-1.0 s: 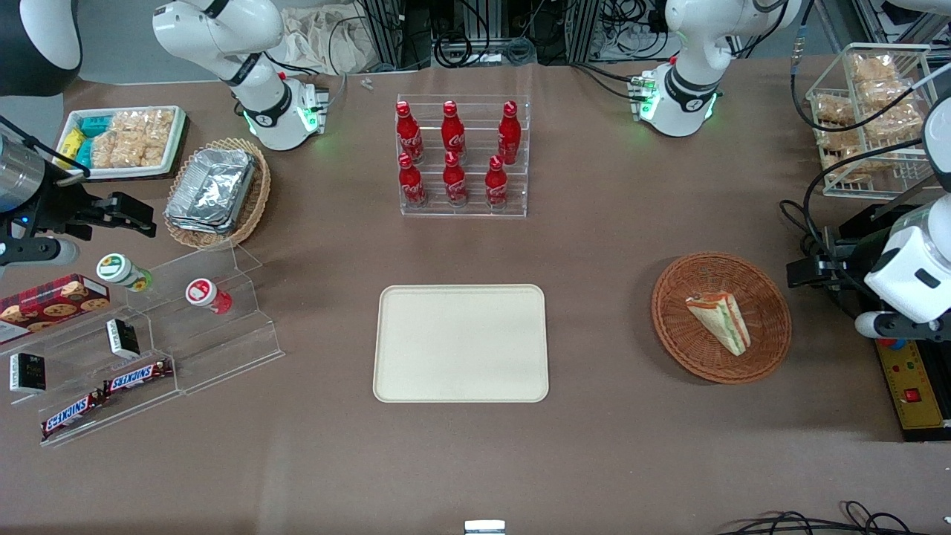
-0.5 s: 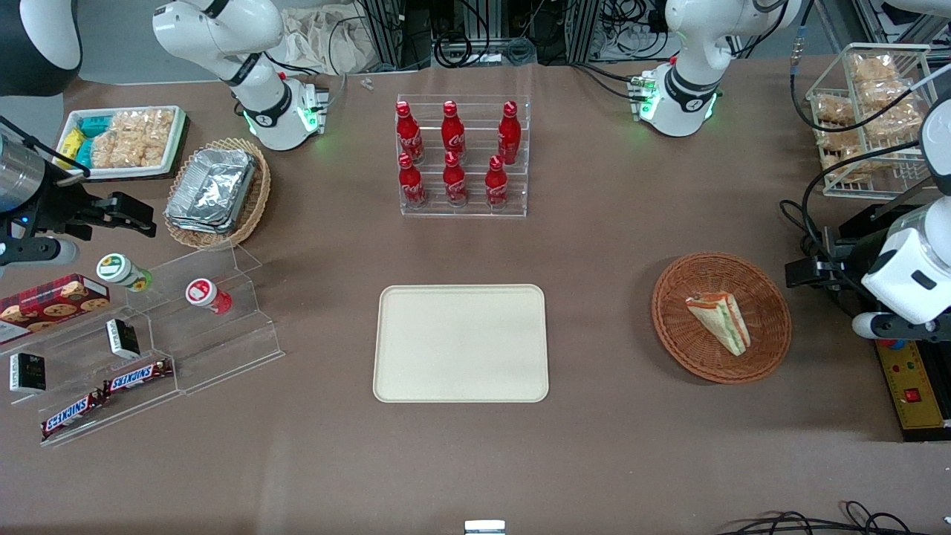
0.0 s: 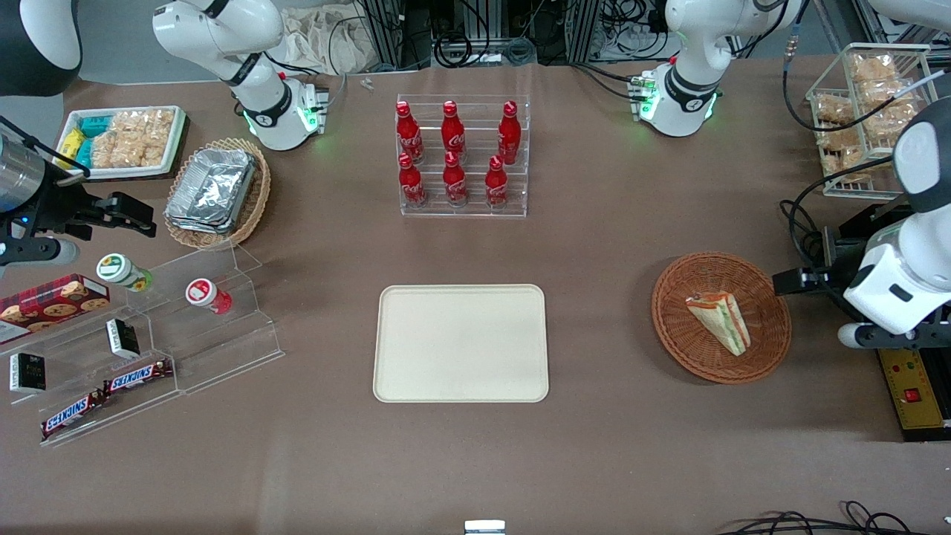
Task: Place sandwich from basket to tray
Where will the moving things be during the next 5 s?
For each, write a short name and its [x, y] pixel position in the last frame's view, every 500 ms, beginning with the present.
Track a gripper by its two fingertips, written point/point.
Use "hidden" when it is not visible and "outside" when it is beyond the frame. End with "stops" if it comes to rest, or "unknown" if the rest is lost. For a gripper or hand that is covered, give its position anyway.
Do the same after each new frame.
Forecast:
wrapped triangular sandwich: [721, 321] [721, 321] [721, 321] [724, 319] [736, 309] [742, 302] [701, 308] [570, 333] [525, 333] hidden [522, 333]
gripper: [778, 296]/[835, 294] [750, 308]/[794, 291] [727, 332]/[761, 308] [716, 334]/[747, 310] [718, 323]/[736, 309] [754, 301]/[764, 294] [697, 294]/[704, 291] [557, 315]/[565, 316] [526, 326]/[533, 327] [516, 326]/[535, 328] [541, 315]/[588, 317]

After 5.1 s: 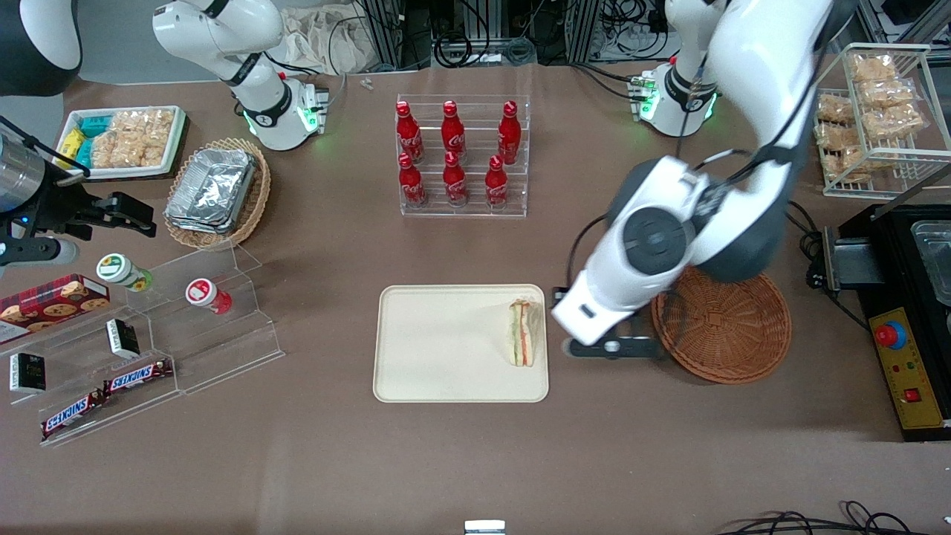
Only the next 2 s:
gripper: [562, 315]/[612, 315] [688, 309]/[742, 297] [753, 285]/[808, 269] [802, 266]/[862, 255] unknown

